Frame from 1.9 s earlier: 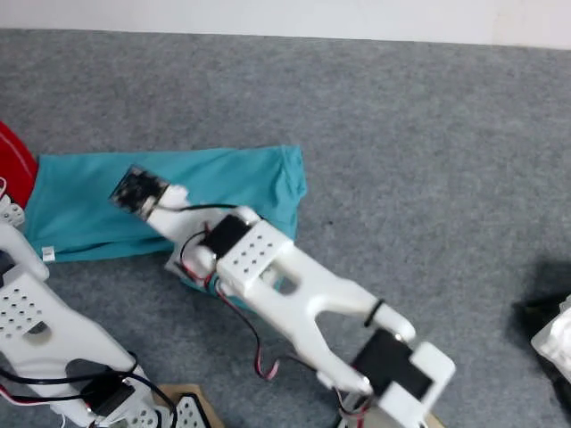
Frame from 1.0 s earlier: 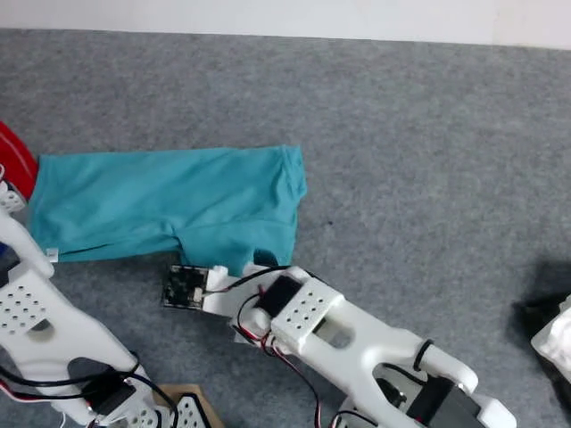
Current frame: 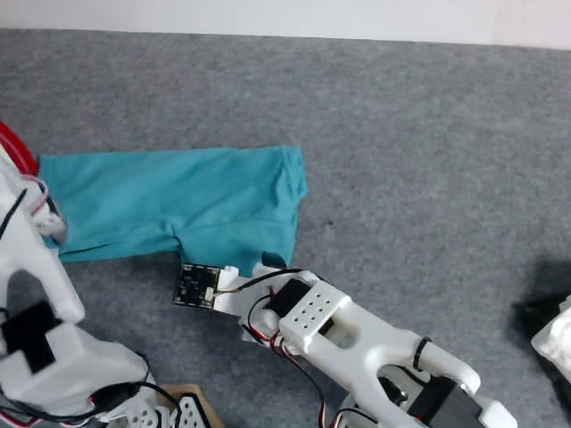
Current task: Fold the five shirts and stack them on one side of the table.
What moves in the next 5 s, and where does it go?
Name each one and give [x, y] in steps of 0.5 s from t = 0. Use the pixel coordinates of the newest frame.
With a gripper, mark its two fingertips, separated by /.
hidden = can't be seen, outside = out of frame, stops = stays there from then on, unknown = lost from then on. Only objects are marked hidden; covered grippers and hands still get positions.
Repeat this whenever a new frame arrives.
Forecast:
teal shirt: [178, 212] [178, 212] [178, 211] [175, 207] [167, 198] stops
left gripper: [52, 243]/[62, 228] [58, 247]/[64, 238] [62, 250]/[65, 243] [62, 250]/[65, 243] [58, 249]/[61, 243] [58, 249]/[61, 243] [54, 251]/[58, 245] [46, 255]/[56, 248] [31, 256]/[56, 240] [45, 259]/[69, 243] [56, 246]/[66, 237]
right gripper: [250, 312]/[267, 253] [250, 305]/[260, 278] [250, 287]/[256, 280] [241, 236]/[247, 230] [247, 168]/[253, 162] [249, 173]/[256, 167] [250, 190]/[264, 177] [216, 244]/[222, 233] [225, 240]/[231, 231] stops

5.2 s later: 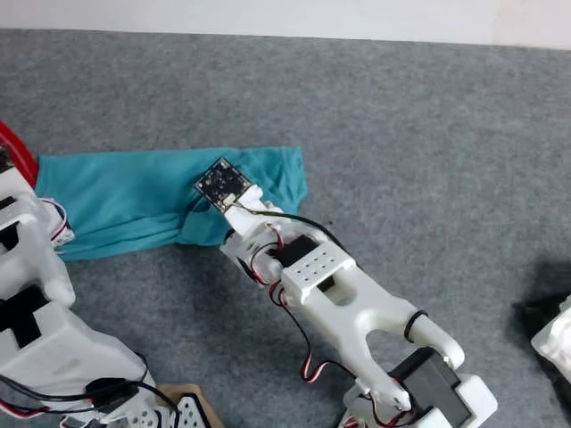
teal shirt: [168, 198] [187, 192] [209, 189] [231, 188] [241, 190] [243, 193] [243, 193] [242, 192] [242, 191] [251, 187] [296, 175]
left gripper: [61, 241]/[65, 235] [105, 189]/[109, 184] [173, 183]/[178, 178] [244, 191]/[250, 187] [277, 196]/[302, 194] [226, 184]/[261, 175] [186, 187]/[218, 174] [183, 194]/[212, 180] [181, 191]/[209, 176] [179, 189]/[205, 172] [175, 186]/[196, 172]
right gripper: [226, 239]/[232, 230] [244, 250]/[251, 241] [262, 247]/[269, 237] [279, 240]/[287, 229] [306, 237]/[312, 215] [313, 236]/[317, 204] [287, 226]/[289, 192] [273, 210]/[275, 183] [274, 194]/[277, 176] [284, 177]/[288, 168] [330, 158]/[335, 149]

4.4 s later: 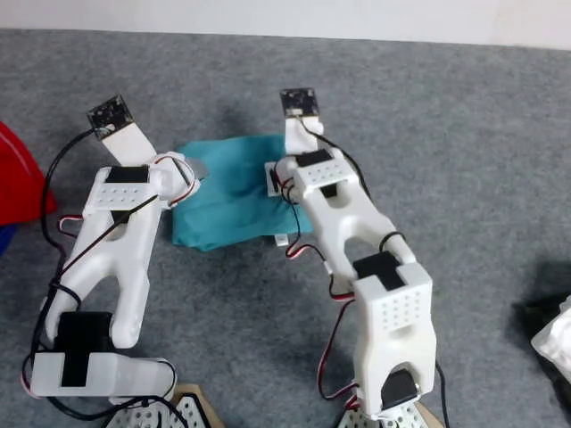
teal shirt: [242, 190] [287, 178] [332, 165] [391, 188] [461, 234] [530, 279] [560, 313] [563, 335] stops
left gripper: [179, 189]/[207, 172] [176, 186]/[198, 172] [173, 184]/[189, 171] [172, 183]/[186, 172] [173, 183]/[187, 172] [174, 183]/[188, 173] [175, 183]/[188, 173] [175, 184]/[188, 174] [176, 185]/[189, 176] [176, 185]/[188, 177] outside
right gripper: [275, 181]/[279, 171] [321, 162]/[325, 153] [367, 143]/[371, 135] outside outside outside outside outside outside outside outside

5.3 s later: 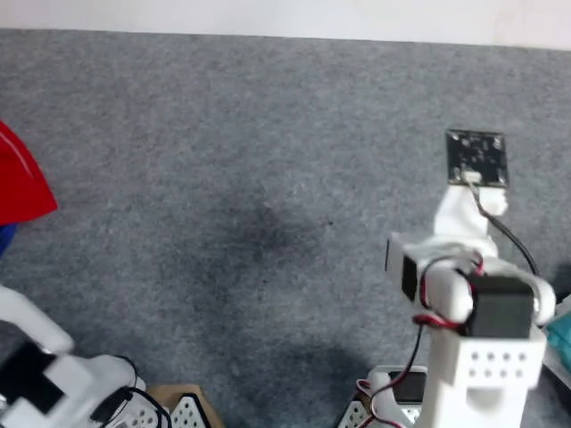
red shirt: [18, 179] [18, 179] [18, 179] [18, 179] [18, 179] [18, 179] [19, 178] [79, 137] [135, 136] [186, 149] [225, 159]
left gripper: outside outside outside outside outside outside outside [147, 96]/[155, 91] [164, 97]/[172, 92] [185, 99]/[193, 94] [186, 103]/[194, 98]
right gripper: [390, 250]/[396, 236] [384, 242]/[390, 229] [383, 239]/[389, 226] [383, 239]/[389, 226] [383, 239]/[389, 226] [378, 240]/[385, 226] [373, 241]/[379, 227] [371, 231]/[377, 217] [368, 227]/[375, 214] [366, 226]/[372, 213] [361, 227]/[367, 213]

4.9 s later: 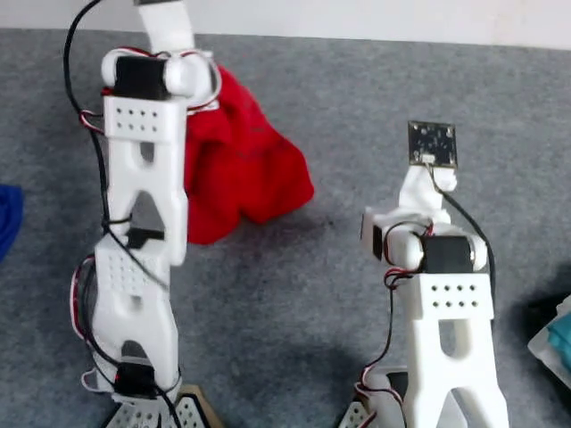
red shirt: [227, 159] [217, 158] [208, 157] [208, 157] [208, 157] [208, 157] [205, 155] [198, 154] stops
left gripper: [202, 100]/[210, 95] [123, 115]/[130, 108] [45, 130]/[50, 120] [83, 147]/[93, 133] [112, 153]/[122, 139] [120, 141]/[126, 135] [95, 121]/[100, 115] [53, 113]/[59, 106] [50, 122]/[56, 115] [55, 130]/[60, 124] [54, 130]/[59, 124]
right gripper: [364, 226]/[370, 212] [350, 231]/[356, 218] [336, 237]/[342, 224] [319, 241]/[325, 227] [307, 244]/[313, 231] [304, 245]/[310, 231] [274, 249]/[281, 234] [225, 246]/[235, 228] [204, 234]/[219, 213] [199, 230]/[212, 213] [196, 227]/[204, 217]

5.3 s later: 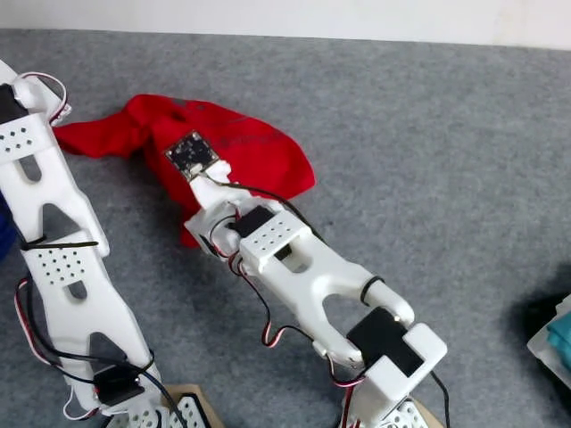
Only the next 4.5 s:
red shirt: [197, 158] [197, 158] [195, 142] [194, 141] [193, 151] [192, 160] [174, 152] [199, 154] [203, 168] [204, 171]
left gripper: [54, 130]/[59, 124] [54, 131]/[59, 125] [60, 86]/[67, 78] outside outside outside [31, 11]/[40, 4] [70, 25]/[77, 18] [77, 47]/[98, 10] [63, 59]/[89, 27]
right gripper: [196, 226]/[203, 218] [198, 226]/[204, 218] [260, 164]/[268, 155] [322, 123]/[332, 113] [383, 95]/[396, 84] [445, 68]/[460, 55] [356, 117]/[366, 108] [317, 104]/[325, 95] [314, 110]/[337, 92] [314, 156]/[337, 140]

